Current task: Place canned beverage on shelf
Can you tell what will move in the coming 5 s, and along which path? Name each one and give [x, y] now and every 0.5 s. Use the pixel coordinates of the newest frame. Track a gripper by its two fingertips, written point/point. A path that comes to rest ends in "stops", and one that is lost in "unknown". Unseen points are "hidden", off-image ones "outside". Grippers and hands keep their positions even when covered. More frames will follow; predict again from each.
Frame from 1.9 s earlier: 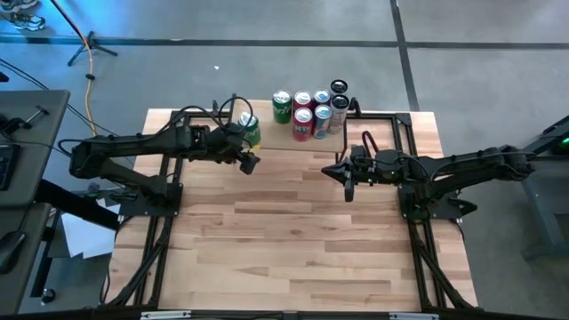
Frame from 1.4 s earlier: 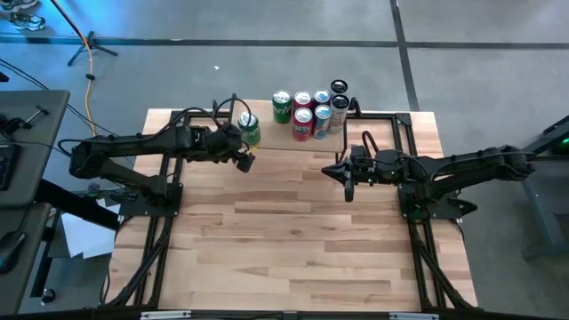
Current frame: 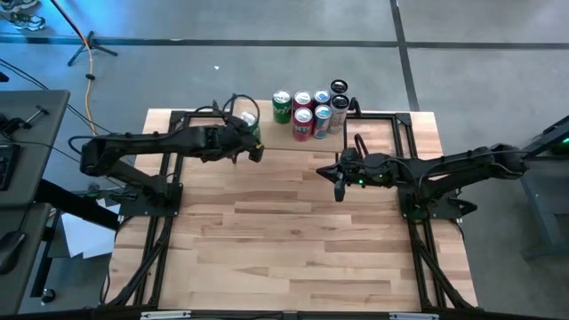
green soda can: [251, 130] [251, 130] [251, 130] [260, 131] [272, 133] [272, 132] stops
robot's left gripper: [239, 134]/[259, 143] [241, 131]/[262, 137] [242, 125]/[263, 129] [247, 125]/[261, 129] [269, 126]/[276, 137] [271, 125]/[277, 138] [271, 126]/[277, 138] [271, 124]/[277, 136] [271, 122]/[279, 135] [268, 118]/[279, 134] [261, 110]/[272, 127]

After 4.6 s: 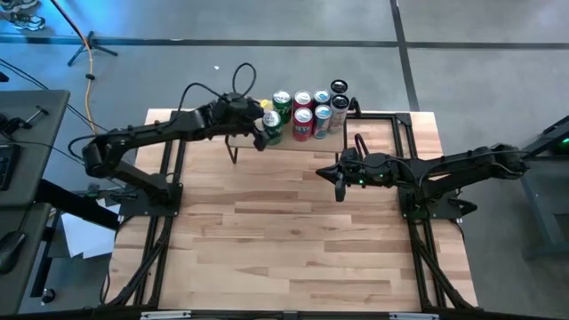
robot's left gripper: [267, 116]/[278, 132] [260, 109]/[271, 126] [253, 117]/[268, 130] [251, 134]/[271, 145] [261, 143]/[281, 152] [258, 130]/[280, 136] [264, 130]/[284, 135] [264, 126]/[279, 129] [271, 132]/[284, 138] [278, 130]/[289, 139] [277, 124]/[288, 133]

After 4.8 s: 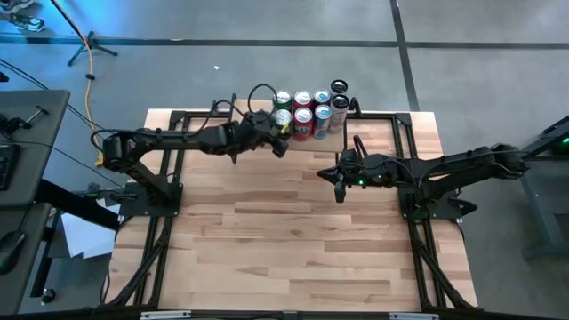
robot's left gripper: [275, 124]/[286, 133] [276, 123]/[287, 132] [277, 123]/[287, 132] [276, 122]/[287, 132] [275, 120]/[289, 133] [267, 121]/[279, 136] [260, 127]/[265, 148] [256, 136]/[257, 155] [254, 146]/[250, 167] [240, 140]/[235, 163] [225, 146]/[222, 160]
robot's right gripper: [317, 173]/[317, 173] [317, 174]/[317, 174] [317, 174]/[317, 174] [317, 174]/[317, 174] [317, 174]/[317, 174] [317, 174]/[317, 174] [314, 168]/[314, 168] [315, 164]/[315, 164] [317, 156]/[317, 156] stops

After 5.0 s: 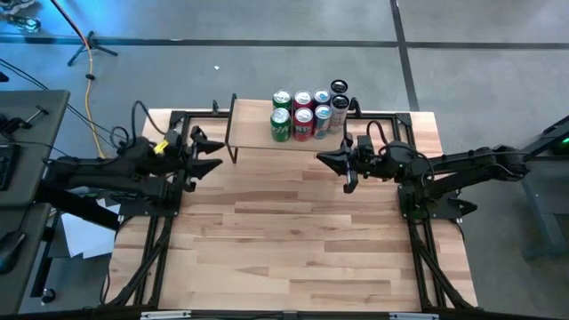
robot's left gripper: [225, 146]/[222, 160] [207, 156]/[207, 156] [210, 157]/[210, 157] [215, 159]/[215, 159] [217, 161]/[217, 161] [218, 162]/[217, 162] [219, 163]/[219, 164] [224, 175]/[224, 175] stops
robot's right gripper: [317, 155]/[317, 155] [316, 156]/[316, 156] [315, 161]/[315, 161] [345, 169]/[345, 169] [370, 162]/[370, 162] [362, 173]/[362, 173] [357, 182]/[357, 182] stops

